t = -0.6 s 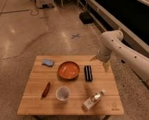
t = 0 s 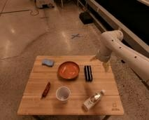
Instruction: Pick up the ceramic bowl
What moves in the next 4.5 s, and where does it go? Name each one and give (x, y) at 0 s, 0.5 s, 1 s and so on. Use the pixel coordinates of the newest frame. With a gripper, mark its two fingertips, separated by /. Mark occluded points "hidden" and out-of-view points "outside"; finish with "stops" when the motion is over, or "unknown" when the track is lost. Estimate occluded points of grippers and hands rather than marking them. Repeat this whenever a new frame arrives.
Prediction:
orange ceramic bowl: (69, 70) (69, 70) (69, 70) (69, 70) (69, 70) (69, 70) (68, 70) (68, 70) (69, 68) (69, 67)
robot's right gripper: (104, 71)/(90, 62) (99, 70)/(85, 62) (89, 71)/(76, 64) (85, 72)/(72, 66) (83, 74)/(71, 69) (83, 75)/(70, 70) (81, 75)/(72, 71) (78, 73)/(75, 72) (77, 71)/(76, 71) (77, 68)/(76, 68)

